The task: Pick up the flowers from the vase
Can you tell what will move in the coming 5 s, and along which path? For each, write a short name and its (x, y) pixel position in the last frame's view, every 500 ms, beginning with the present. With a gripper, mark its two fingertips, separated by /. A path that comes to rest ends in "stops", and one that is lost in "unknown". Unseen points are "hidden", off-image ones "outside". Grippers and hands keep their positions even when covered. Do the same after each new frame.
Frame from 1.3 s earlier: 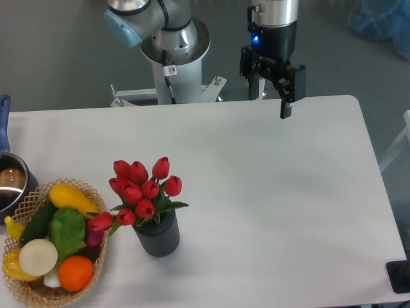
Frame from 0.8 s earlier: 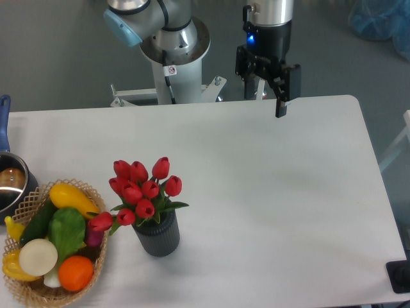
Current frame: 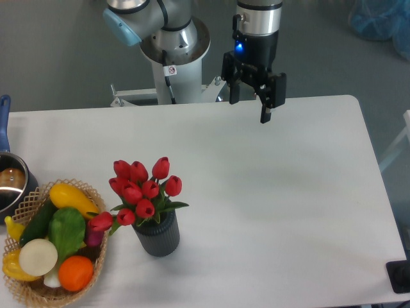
gripper: (263, 121)/(234, 104) (238, 134)/(211, 114) (214, 148)/(185, 126) (195, 167)/(166, 142) (190, 186)/(162, 159) (186, 203)/(158, 174) (184, 212)/(157, 182) (178, 221)/(152, 191) (167, 224)/(142, 192) (156, 225)/(133, 192) (151, 221)/(139, 203)

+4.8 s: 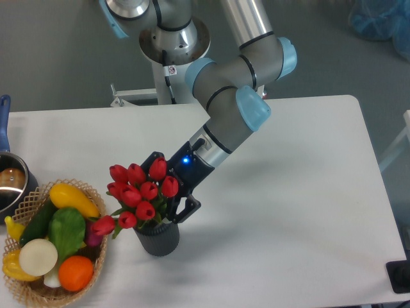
red tulip bouquet: (142, 202) (145, 201) (147, 195) (146, 185) (146, 174) (145, 158) (147, 140) (165, 123) (182, 117) (197, 117) (199, 117)
gripper: (155, 225)/(134, 195) (152, 219)/(141, 204) (151, 216)/(140, 200) (150, 207)/(137, 190) (152, 197)/(138, 180) (150, 184)/(135, 167) (151, 168)/(135, 150) (167, 151)/(148, 133) (186, 148)/(166, 131) (204, 149)/(183, 133) (205, 148)/(184, 133)

